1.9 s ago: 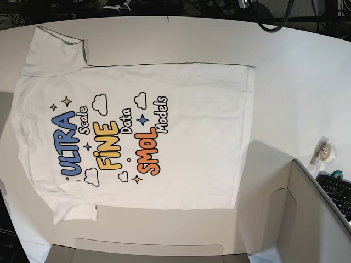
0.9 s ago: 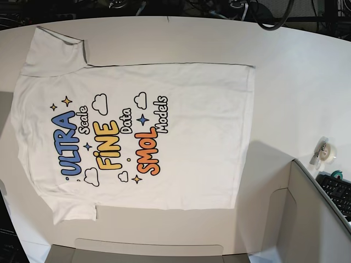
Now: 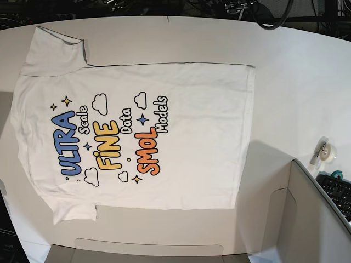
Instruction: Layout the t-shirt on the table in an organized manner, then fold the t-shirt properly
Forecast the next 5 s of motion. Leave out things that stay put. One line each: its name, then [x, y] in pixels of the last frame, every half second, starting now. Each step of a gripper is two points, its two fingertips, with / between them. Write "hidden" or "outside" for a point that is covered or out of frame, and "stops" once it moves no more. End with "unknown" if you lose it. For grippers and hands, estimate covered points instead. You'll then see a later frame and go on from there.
robot's left gripper: [217, 27]/[217, 27] [218, 26]/[218, 26] [219, 30]/[219, 30] [219, 24]/[219, 24] [219, 10]/[219, 10] [221, 4]/[221, 4] [230, 48]/[230, 48] [234, 33]/[234, 33] [236, 30]/[236, 30] [240, 24]/[240, 24] [242, 24]/[242, 24]
robot's right gripper: [135, 36]/[134, 36] [137, 39]/[137, 39] [142, 43]/[142, 43] [143, 38]/[143, 38] [138, 21]/[138, 21] [139, 17]/[139, 17] [148, 31]/[148, 31] [151, 13]/[151, 13] [144, 3]/[144, 4] outside outside

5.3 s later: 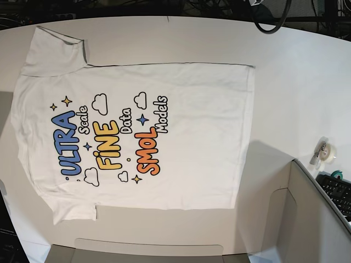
robot's left gripper: [242, 18]/[242, 18] [245, 14]/[245, 14] [249, 12]/[249, 12] [249, 13]/[249, 13] [254, 16]/[254, 16] [260, 27]/[260, 27] [261, 11]/[261, 11] [260, 19]/[260, 19] [256, 26]/[256, 26] [256, 25]/[256, 25] [245, 12]/[245, 12]
robot's right gripper: outside outside outside outside outside outside outside outside [126, 19]/[126, 19] [127, 14]/[127, 14] [115, 14]/[115, 14]

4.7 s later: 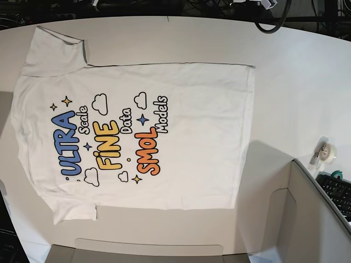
robot's left gripper: [255, 21]/[255, 21] [238, 7]/[238, 7] outside [226, 12]/[226, 12] [227, 15]/[227, 15] [225, 19]/[225, 19] [219, 9]/[219, 9] [231, 11]/[231, 11] outside outside outside
robot's right gripper: [123, 7]/[123, 7] [117, 6]/[117, 6] [122, 6]/[122, 6] [121, 14]/[121, 14] [122, 18]/[122, 18] [135, 16]/[135, 16] [131, 17]/[131, 17] stops

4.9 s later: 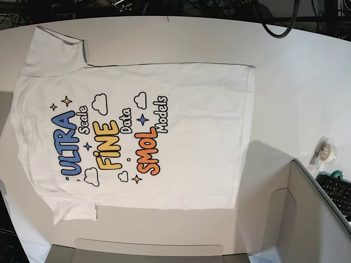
robot's left gripper: outside outside outside outside outside outside outside outside outside outside [247, 4]/[247, 4]

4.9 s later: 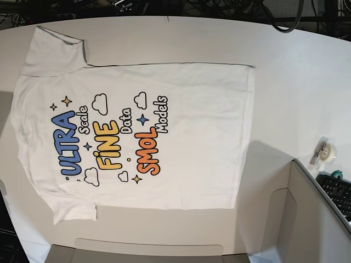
robot's left gripper: [249, 4]/[249, 4] [245, 17]/[245, 17] [247, 27]/[247, 27] [242, 44]/[242, 44] [234, 57]/[234, 57] [225, 65]/[225, 65] [215, 69]/[215, 69] [220, 66]/[220, 66] [235, 48]/[235, 48] [249, 29]/[249, 29] [256, 23]/[256, 23]

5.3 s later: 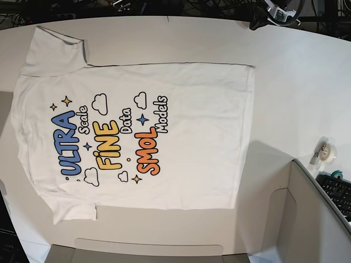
robot's left gripper: [257, 24]/[257, 24] [252, 27]/[252, 27] [266, 39]/[266, 39] [265, 38]/[265, 38] [251, 45]/[251, 45] [246, 51]/[246, 51] [245, 55]/[245, 55] [245, 56]/[245, 56] [253, 60]/[235, 50] stops

